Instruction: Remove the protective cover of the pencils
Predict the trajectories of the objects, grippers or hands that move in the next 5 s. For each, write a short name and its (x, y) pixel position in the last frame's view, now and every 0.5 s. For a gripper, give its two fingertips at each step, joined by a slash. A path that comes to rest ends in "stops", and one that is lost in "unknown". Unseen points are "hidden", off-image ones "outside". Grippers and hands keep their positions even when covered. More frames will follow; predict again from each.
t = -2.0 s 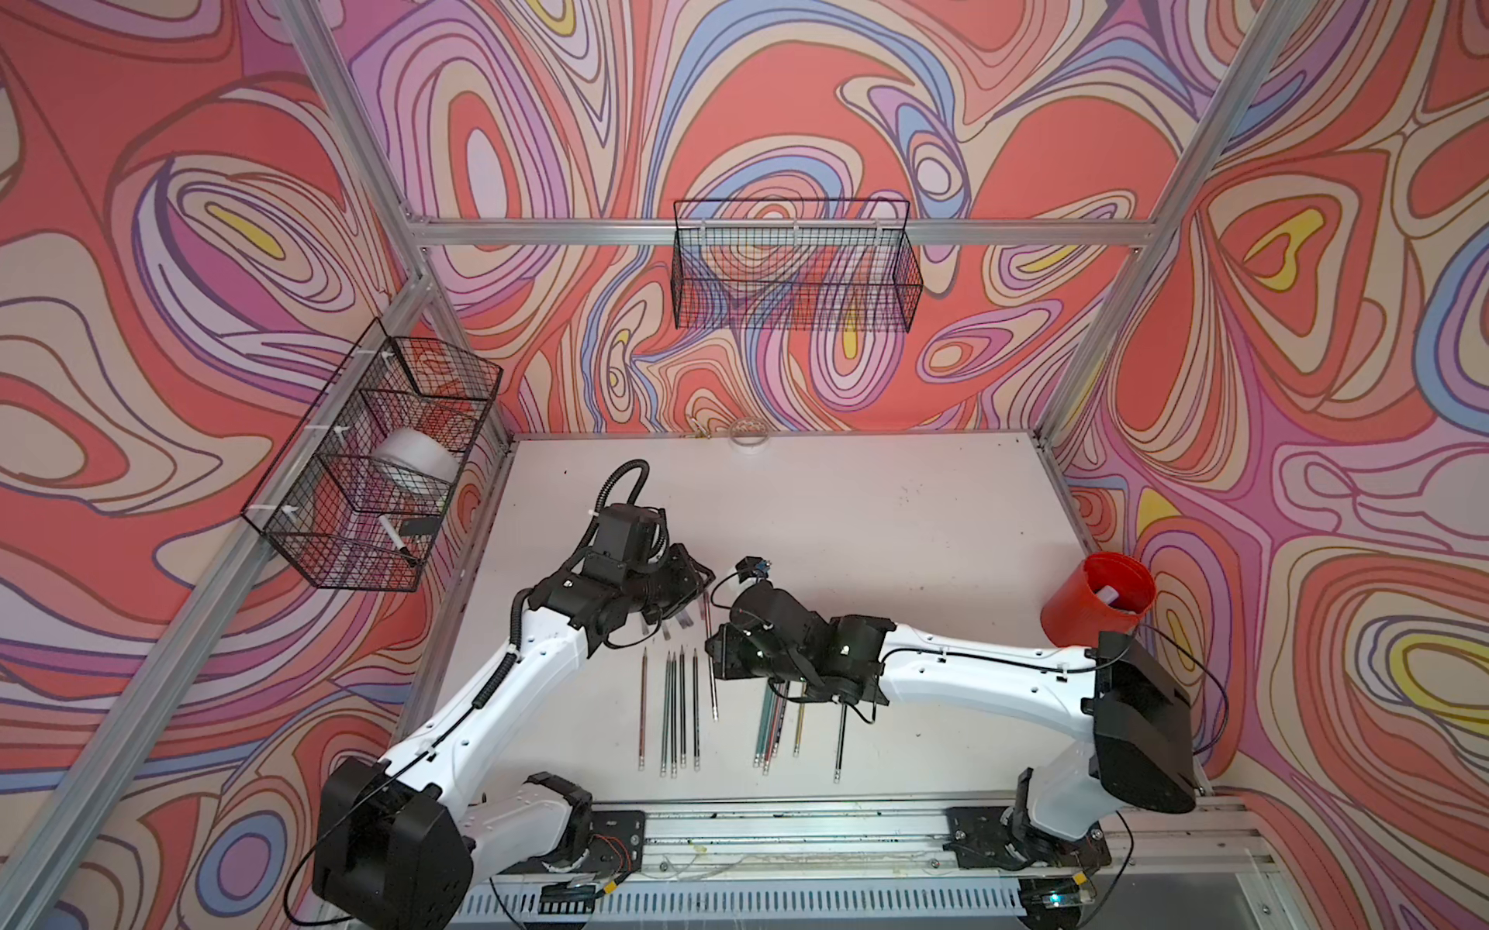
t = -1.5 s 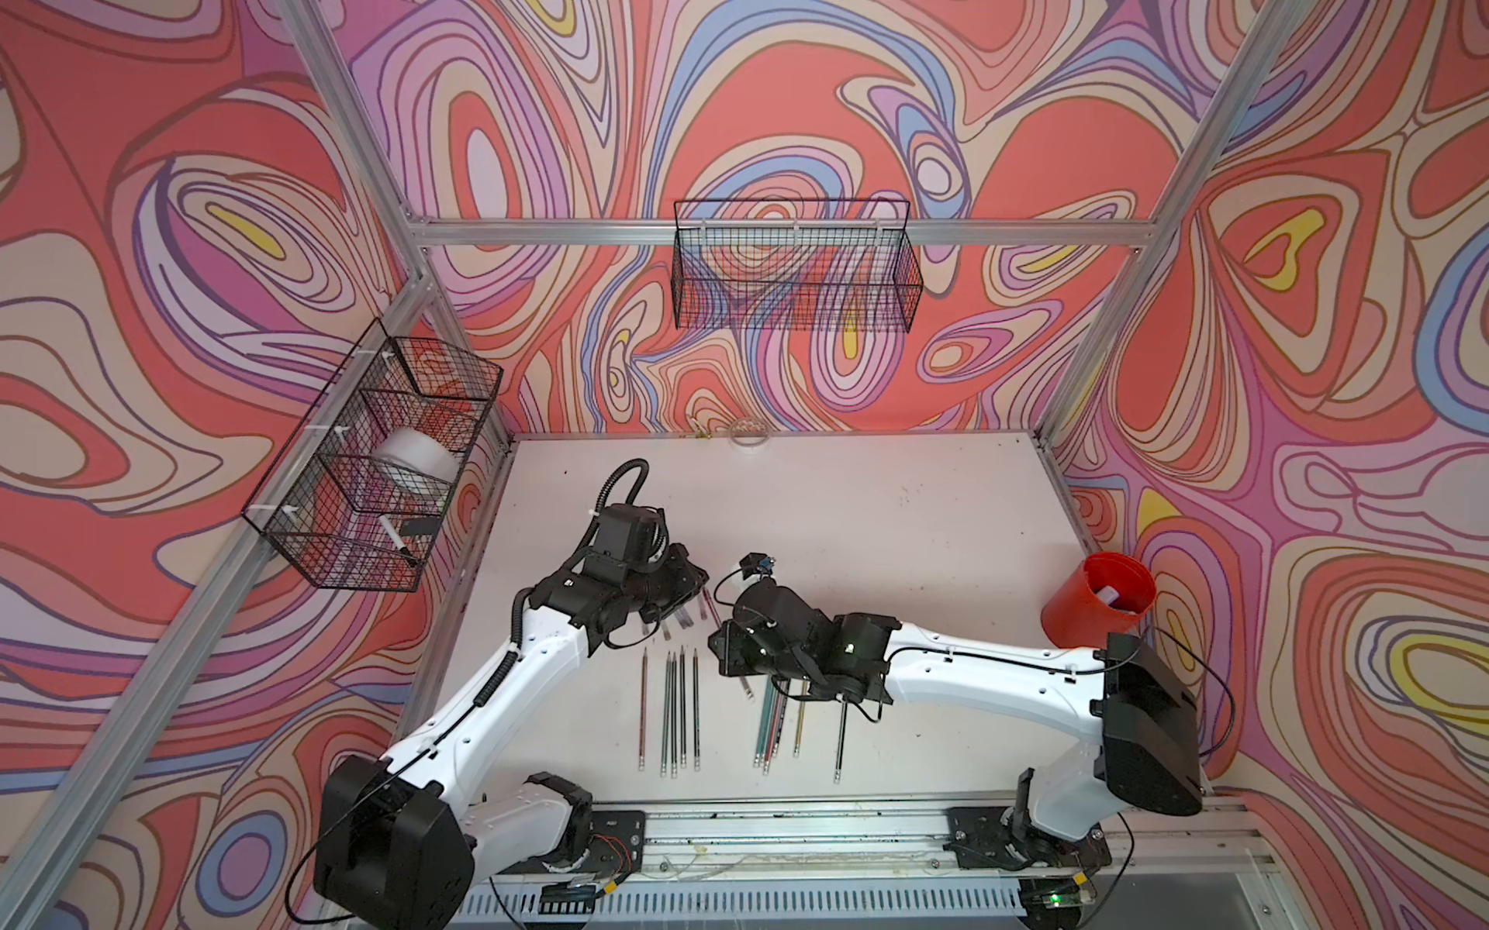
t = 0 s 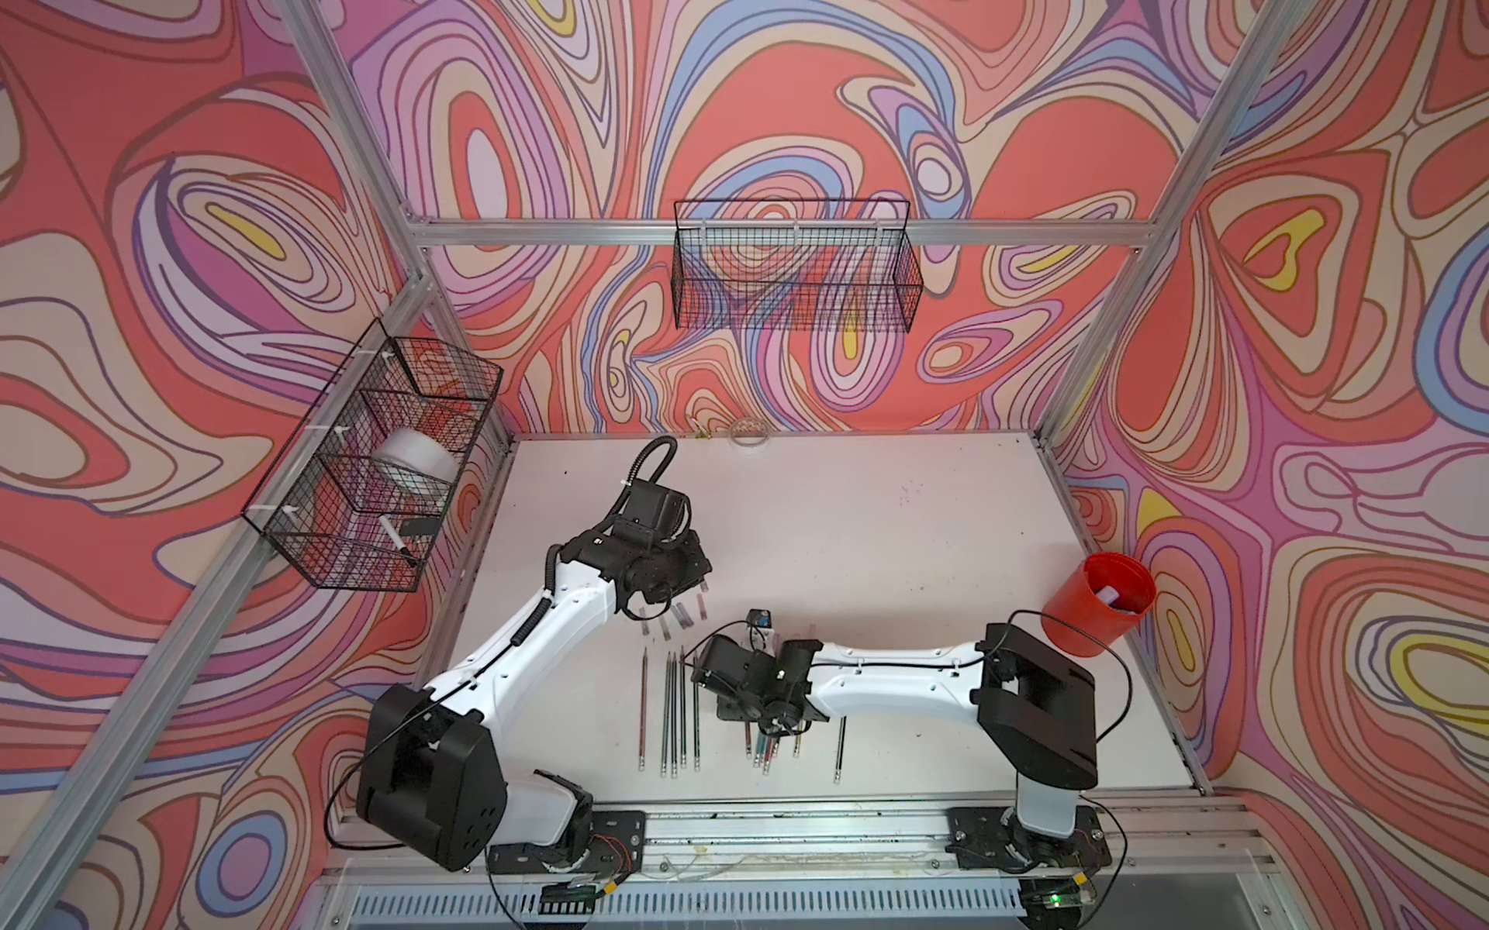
red pencil: (747, 697) (739, 704) (726, 702) stops
translucent pink pencil cap: (703, 593) (705, 593) hidden hidden hidden hidden hidden hidden hidden hidden (731, 621)
robot's left gripper: (699, 571)/(703, 569) (702, 578)/(706, 576) (704, 589)/(709, 588) (711, 596)/(715, 595) (712, 602)/(716, 601) (722, 607)/(726, 606) (716, 612)/(720, 611) (711, 612)/(725, 611) (713, 617)/(733, 614) (717, 619)/(738, 616) (716, 597)/(739, 593)
robot's right gripper: (739, 697)/(740, 697) (731, 706)/(733, 706) (721, 703)/(722, 704) (714, 704)/(723, 704) (722, 698)/(733, 699) (766, 691)/(776, 693) (763, 696)/(770, 697) (768, 694)/(773, 695) (734, 654)/(737, 655) (735, 636)/(735, 636) (776, 661)/(777, 662)

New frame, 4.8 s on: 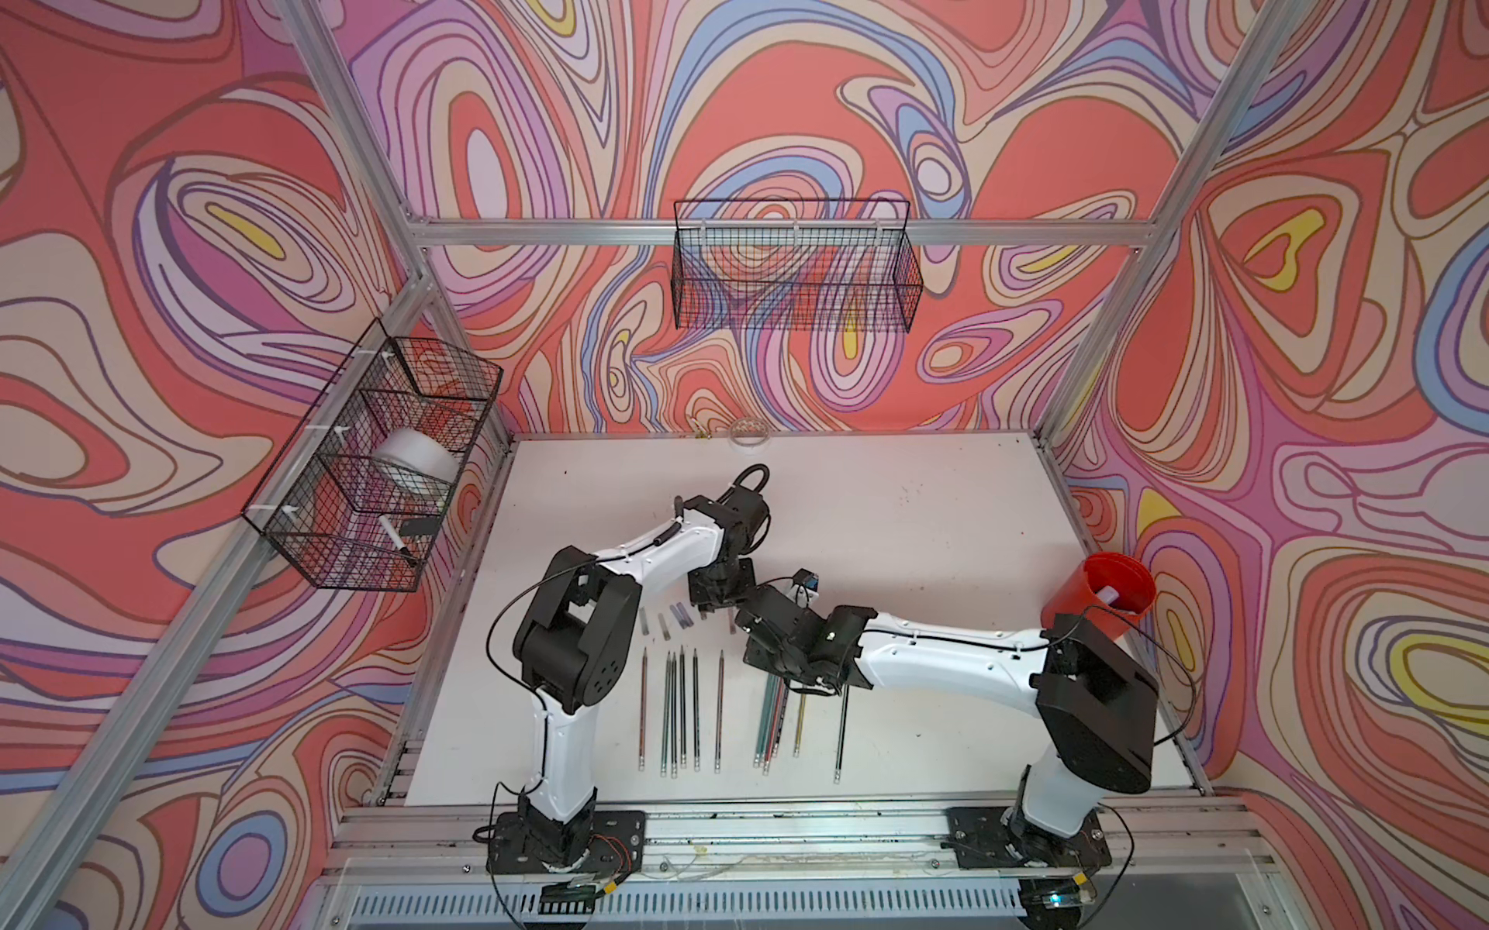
green pencil: (763, 709) (763, 709) (763, 709) (761, 709) (755, 707) (750, 705) (744, 677) (739, 651) (738, 640) stops
robot's left gripper: (717, 610)/(738, 606) (705, 572)/(730, 566) (672, 574)/(698, 564) (668, 573)/(694, 562) (666, 573)/(692, 563) (682, 573)/(706, 561) (722, 567)/(744, 555) (736, 566)/(758, 555) (737, 567)/(756, 558) stops
robot's right gripper: (762, 648)/(762, 648) (778, 673)/(778, 673) (771, 678)/(771, 678) (767, 685)/(772, 686) (759, 686)/(763, 687) (755, 683)/(756, 684) (748, 641)/(751, 641) (737, 628)/(738, 628) (739, 607)/(740, 607) (732, 613)/(733, 614) (727, 614)/(728, 614)

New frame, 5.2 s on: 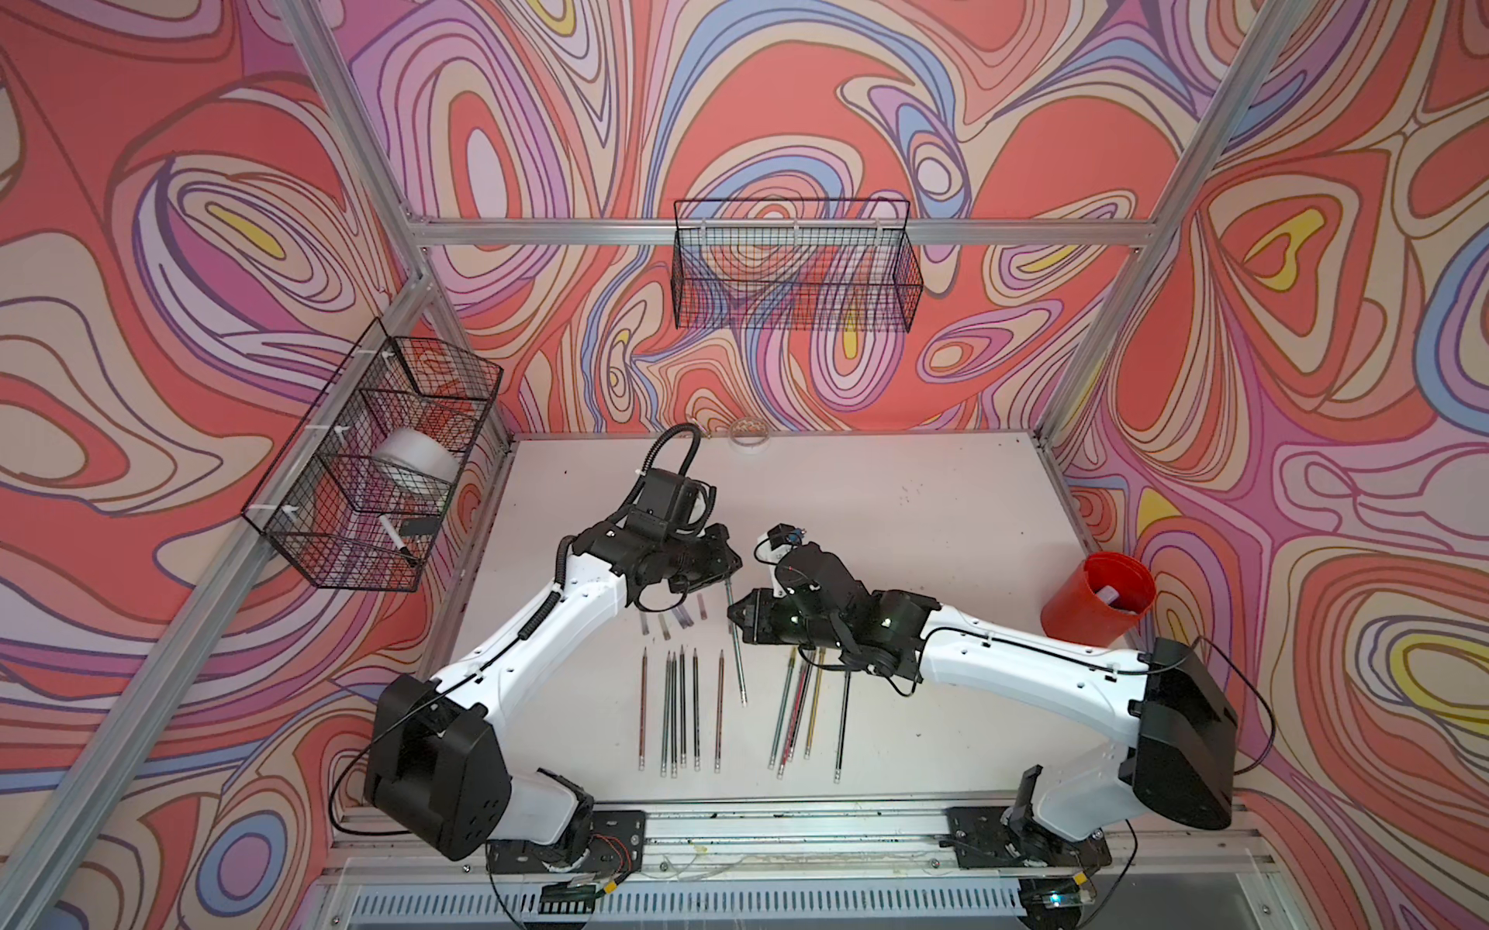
green pencil: (738, 639) (742, 644) (745, 660) (751, 695) (748, 712) (739, 716) stops
robot's left gripper: (737, 565)/(742, 564) (743, 568)/(747, 566) (734, 543)/(739, 541) (707, 527)/(712, 525) (711, 552)/(716, 551) (726, 583)/(731, 581) (724, 591)/(729, 590) (721, 601)/(726, 600) (721, 603)/(726, 602) stops
robot's right gripper: (729, 613)/(730, 613) (726, 617)/(727, 617) (724, 641)/(726, 641) (749, 677)/(751, 678) (749, 705)/(750, 706) (735, 704)/(736, 705) (731, 703)/(733, 703) (728, 698)/(735, 699) (733, 681)/(744, 683) (767, 655)/(778, 658) (758, 646)/(767, 649)

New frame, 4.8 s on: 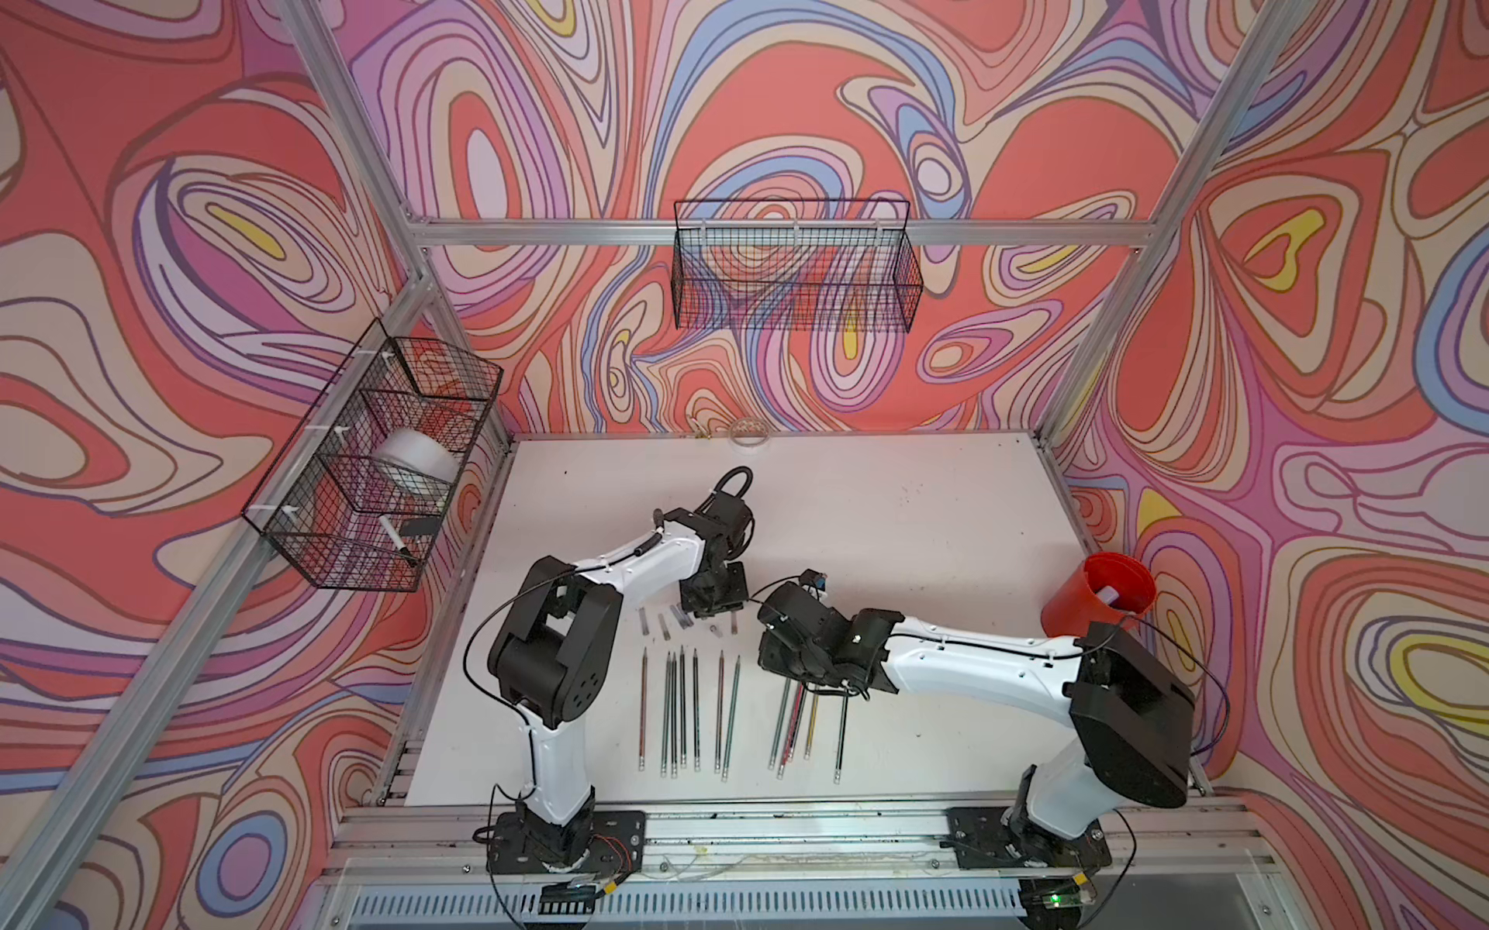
teal pencil: (782, 709) (782, 709) (782, 709) (773, 706) (750, 704) (733, 704) stops
robot's left gripper: (716, 613)/(734, 609) (720, 604)/(739, 599) (687, 582)/(717, 572) (650, 598)/(687, 579) stops
robot's right gripper: (762, 650)/(772, 654) (775, 653)/(780, 654) (787, 678)/(792, 679) (786, 698)/(789, 699) (780, 703)/(787, 705) (778, 688)/(787, 691) (762, 681)/(776, 684) (740, 682)/(750, 684) (737, 686)/(747, 687) stops

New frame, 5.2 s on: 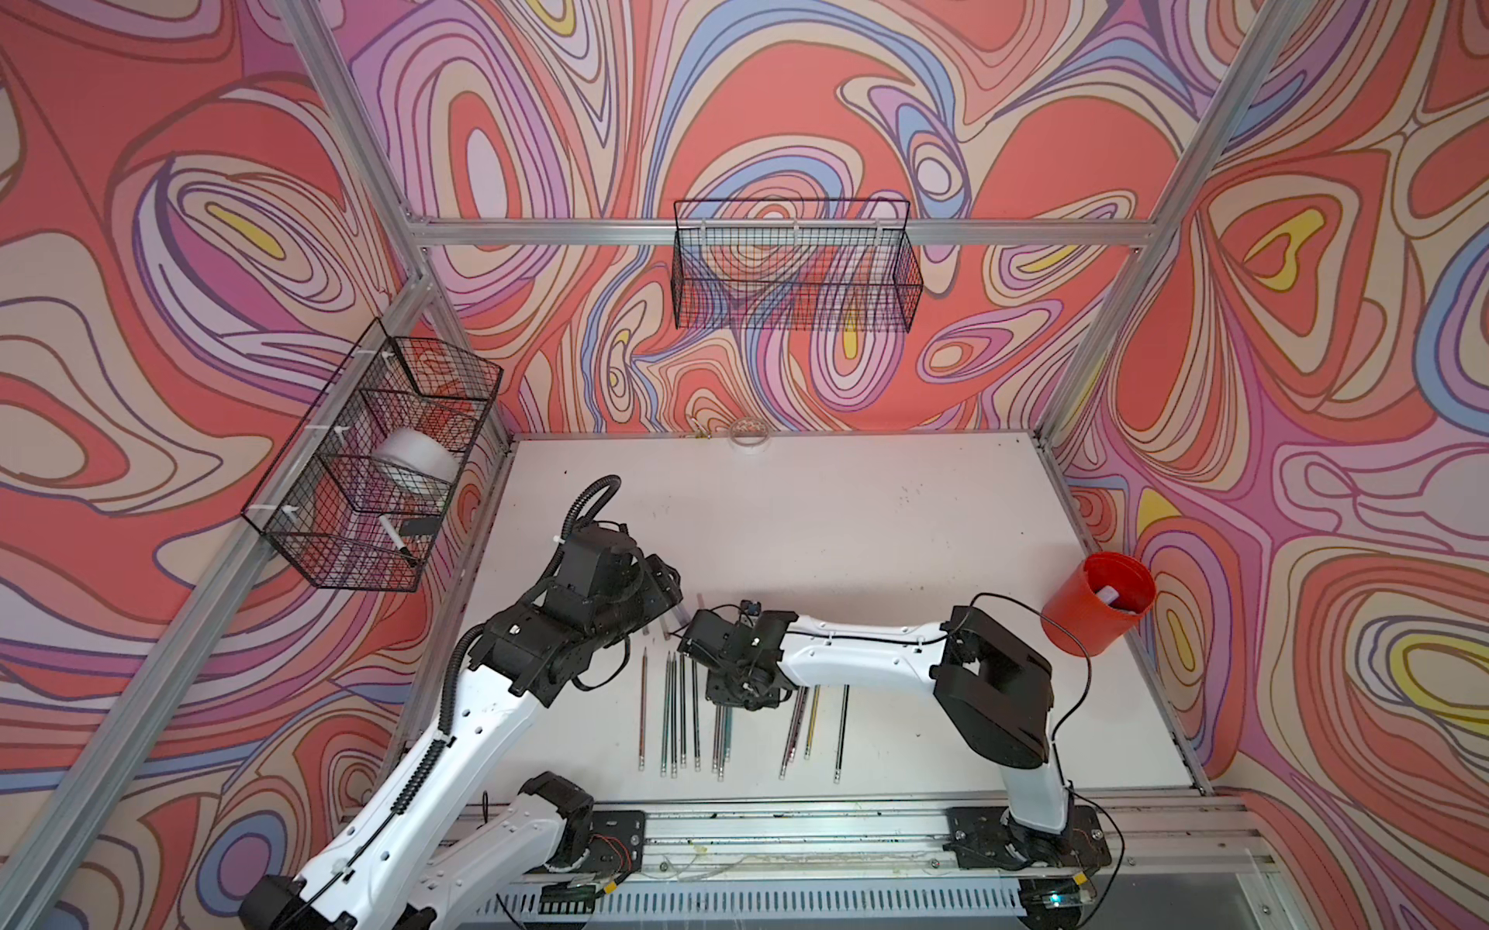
teal pencil: (733, 704) (733, 704) (738, 704) (742, 704) (742, 699) (741, 682) (729, 656) (721, 656) (725, 653) (735, 654) (740, 671)
robot's left gripper: (640, 599)/(677, 574) (640, 599)/(677, 574) (641, 599)/(677, 574) (644, 600)/(680, 575) (651, 593)/(686, 565) (681, 591)/(713, 565) (708, 590)/(736, 568) (728, 590)/(745, 578) (724, 589)/(730, 585) stops
robot's right gripper: (728, 692)/(737, 693) (730, 695)/(739, 696) (732, 697)/(741, 698) (740, 698)/(745, 698) (745, 699)/(748, 699) (739, 673)/(741, 673) (727, 640)/(728, 640) (716, 639)/(717, 639) (716, 638)/(718, 638) (712, 641)/(714, 641) (717, 667)/(719, 667)

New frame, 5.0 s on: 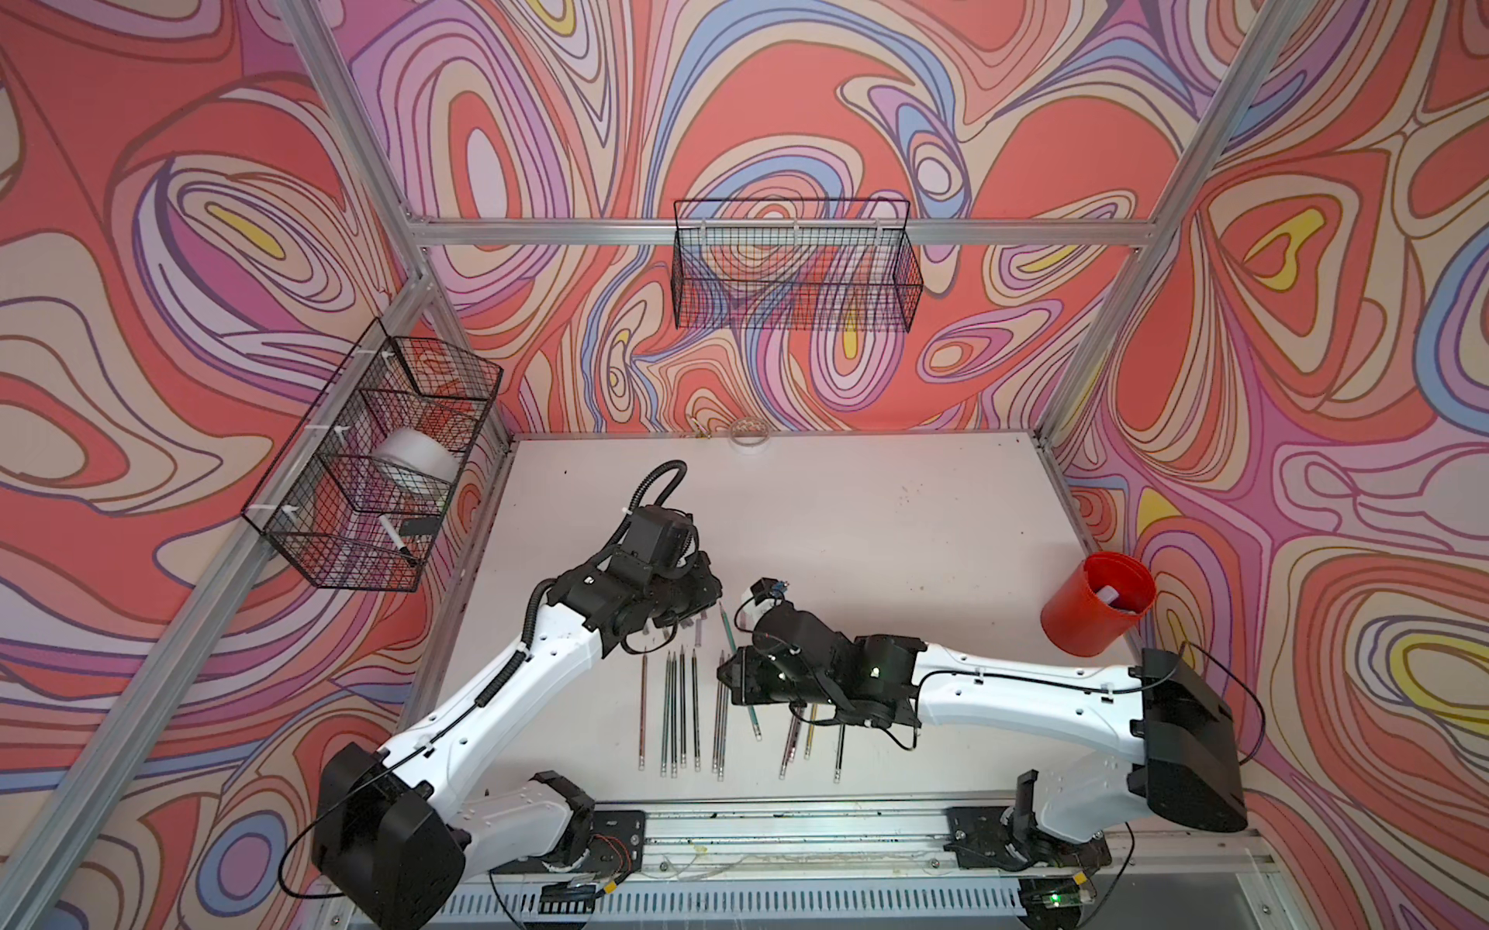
teal pencil: (740, 672) (761, 693) (758, 709) (749, 711) (744, 716) stops
robot's left gripper: (715, 587)/(719, 585) (708, 591)/(712, 589) (718, 607)/(722, 605) (723, 619)/(727, 618) (725, 629)/(729, 628) (718, 632)/(723, 631) (715, 638)/(728, 635) (719, 639)/(742, 633) (724, 638)/(755, 628) (721, 631)/(752, 619) (720, 625)/(753, 610)
robot's right gripper: (720, 672)/(722, 672) (747, 696)/(749, 696) (752, 721)/(753, 721) (741, 722)/(742, 723) (736, 723)/(741, 723) (735, 721)/(742, 722) (748, 689)/(762, 691) (761, 687)/(773, 690) (731, 640)/(741, 644) stops

